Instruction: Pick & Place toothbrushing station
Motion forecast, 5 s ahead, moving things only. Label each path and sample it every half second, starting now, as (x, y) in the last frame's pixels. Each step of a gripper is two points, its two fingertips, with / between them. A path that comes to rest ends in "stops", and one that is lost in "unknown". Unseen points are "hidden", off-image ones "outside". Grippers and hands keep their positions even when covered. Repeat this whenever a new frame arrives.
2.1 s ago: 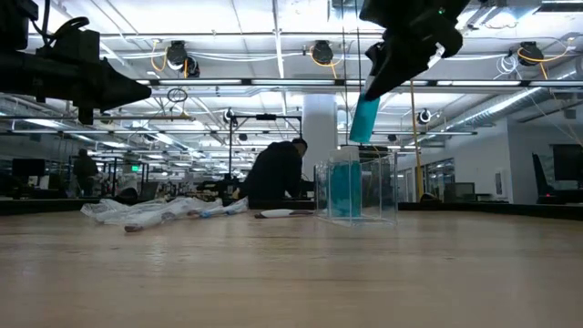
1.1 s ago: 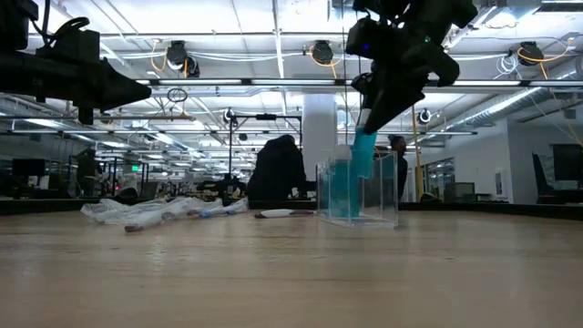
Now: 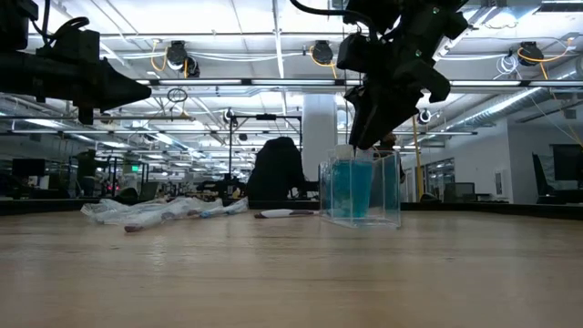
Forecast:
purple and white toothbrush: (293, 213) (293, 213) (293, 213) (293, 213) (293, 213) (293, 213) (293, 213) (297, 213) (301, 213) (298, 146) (302, 84)
robot's left gripper: (151, 93)/(152, 91) (151, 93)/(152, 91) (151, 93)/(152, 91) (151, 88)/(152, 85) (152, 91)/(152, 88) (188, 75)/(191, 56) (276, 151)/(291, 146) (275, 211)/(292, 215) (269, 225)/(275, 227) (247, 172)/(248, 173) (291, 87)/(292, 87)
robot's right gripper: (367, 141)/(359, 142) (370, 90)/(363, 94) (420, 63)/(415, 72) (431, 62)/(425, 71) (433, 65)/(426, 73) (432, 64)/(426, 71) (430, 65)/(424, 72) (431, 66)/(425, 73) (431, 66)/(425, 73) (430, 66)/(425, 73) (421, 78)/(417, 85)

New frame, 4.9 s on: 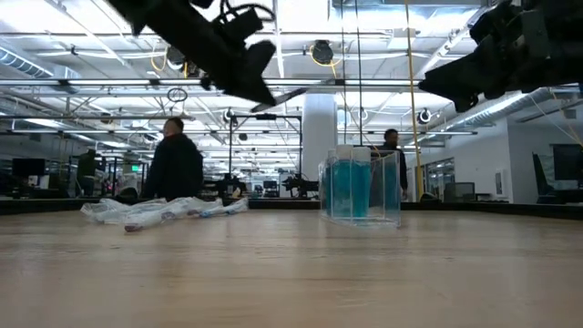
purple and white toothbrush: (295, 93) (325, 59) (333, 67) (333, 67) (333, 65) (325, 87) (347, 94) (345, 128) (347, 152) (356, 161) (359, 161)
robot's left gripper: (276, 100)/(277, 100) (307, 86)/(308, 85) (313, 88)/(314, 87) (313, 90)/(314, 89) (312, 91)/(315, 88) (287, 96)/(299, 93) (275, 92)/(290, 90) (277, 106)/(291, 102) (277, 108)/(290, 105) (276, 109)/(289, 106) (260, 120)/(274, 120)
robot's right gripper: (426, 73)/(421, 80) (393, 45)/(391, 55) (347, 48)/(349, 63) (343, 47)/(344, 55) (345, 44)/(345, 45) (329, 68)/(329, 68) (347, 75)/(347, 75) (341, 113)/(342, 114) (341, 127)/(341, 128) (340, 111)/(342, 115) (353, 54)/(356, 62)

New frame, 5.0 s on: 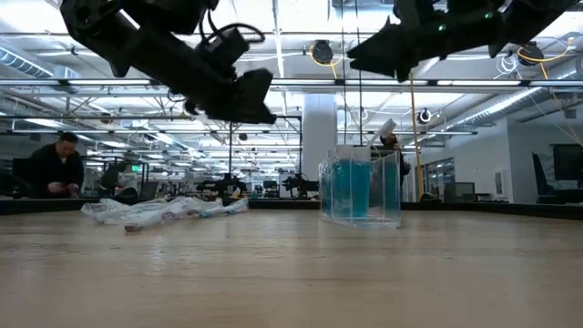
wrapped purple toothbrush: (199, 208) (199, 208) (199, 208) (199, 208) (199, 208) (187, 209) (203, 179) (196, 185) (187, 209) stops
wrapped blue toothbrush: (224, 210) (224, 210) (224, 210) (225, 210) (225, 210) (220, 210) (231, 176) (228, 184) (228, 210) (230, 210) (234, 210)
wrapped purple toothbrush: (155, 216) (155, 216) (155, 216) (155, 216) (155, 216) (120, 212) stops
wrapped maroon toothbrush: (108, 211) (108, 211) (108, 211) (108, 211) (108, 211) (60, 213) (55, 214) stops
robot's left gripper: (260, 120)/(274, 120) (219, 184)/(236, 181) (207, 191)/(225, 189) (208, 210)/(226, 209) (205, 213)/(223, 212) (215, 210)/(216, 210) (236, 160)/(236, 160) (228, 193)/(229, 193) (221, 206)/(231, 207) (202, 207)/(219, 210) (219, 207)/(237, 208)
robot's right gripper: (353, 54)/(356, 62) (361, 61)/(363, 69) (359, 71)/(361, 78) (372, 34)/(371, 43) (396, 18)/(390, 30) (398, 19)/(392, 31) stops

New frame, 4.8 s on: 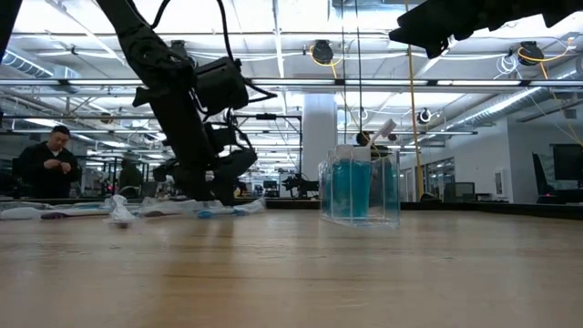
wrapped purple toothbrush: (185, 209) (184, 210) (182, 210) (182, 210) (182, 210) (206, 181) (245, 131) (284, 81) (300, 41) (308, 42) (316, 47)
wrapped blue toothbrush: (231, 210) (238, 210) (244, 210) stops
robot's left gripper: (218, 208)/(235, 208) (207, 208)/(224, 210) (232, 208)/(247, 206) (232, 196)/(246, 195) (209, 212)/(222, 214) (203, 214)/(212, 216) (223, 177)/(224, 177) (294, 65)/(294, 65) (305, 21)/(305, 21) (323, 19)/(323, 19) (323, 23)/(323, 23)
robot's right gripper: (399, 22)/(392, 34) (399, 23)/(393, 35) (397, 24)/(391, 36) (397, 24)/(391, 36) (397, 24)/(391, 36) (397, 23)/(391, 35) (396, 21)/(390, 33) (373, 39)/(369, 50) (341, 4)/(338, 21) (332, 10)/(330, 26) (333, 9)/(331, 17)

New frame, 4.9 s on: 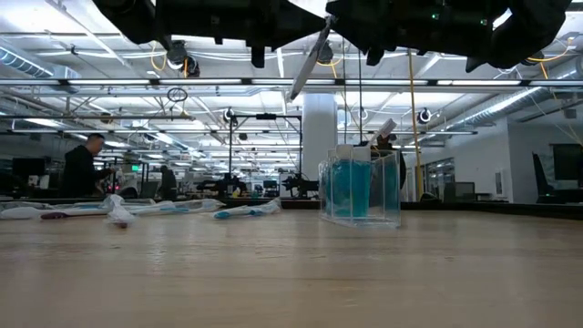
wrapped purple toothbrush: (316, 46) (317, 47) (328, 59) (346, 79) (344, 129) (340, 142) (344, 144) (362, 154) stops
robot's left gripper: (323, 22)/(323, 22) (323, 23)/(324, 23) (311, 26)/(318, 11) (265, 47)/(277, 34) (272, 77)/(286, 68) (274, 81)/(288, 72) (273, 82)/(287, 74) (273, 83)/(287, 74) (225, 104)/(240, 102) (128, 162)/(155, 158) (92, 199)/(126, 202)
robot's right gripper: (332, 13)/(331, 24) (332, 11)/(332, 12) (332, 19)/(332, 20) (351, 54)/(351, 55) (343, 105)/(343, 106) (342, 124)/(342, 125) (339, 112)/(342, 116) (356, 86)/(362, 87) (383, 58)/(387, 62) (393, 48)/(395, 53) (392, 48)/(394, 53)

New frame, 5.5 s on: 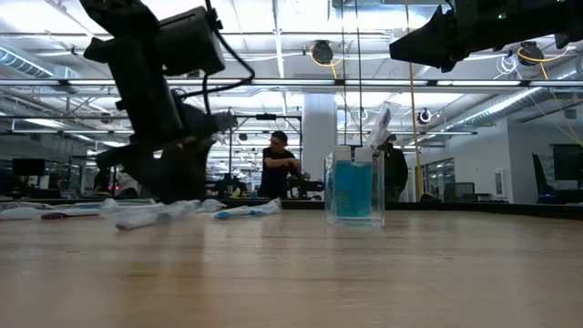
wrapped purple toothbrush: (155, 216) (159, 216) (159, 216) (145, 214) (158, 174) (234, 99) (304, 57) (312, 65) (312, 68) (317, 72) (341, 73)
robot's left gripper: (173, 207)/(201, 201) (166, 208)/(192, 204) (166, 226)/(192, 225) (170, 221)/(178, 221) (186, 182)/(186, 182) (285, 57)/(286, 56) (321, 24)/(321, 24) (327, 36)/(327, 36) (327, 36)/(327, 36) (321, 31)/(325, 21) (291, 36)/(298, 21)
robot's right gripper: (392, 46)/(393, 52) (392, 46)/(393, 52) (392, 46)/(393, 52) (392, 46)/(393, 53) (392, 48)/(394, 54) (375, 59)/(376, 64) (343, 48)/(342, 58) (318, 49)/(317, 62) (318, 55)/(318, 57) (318, 64)/(318, 65) (352, 71)/(352, 72)

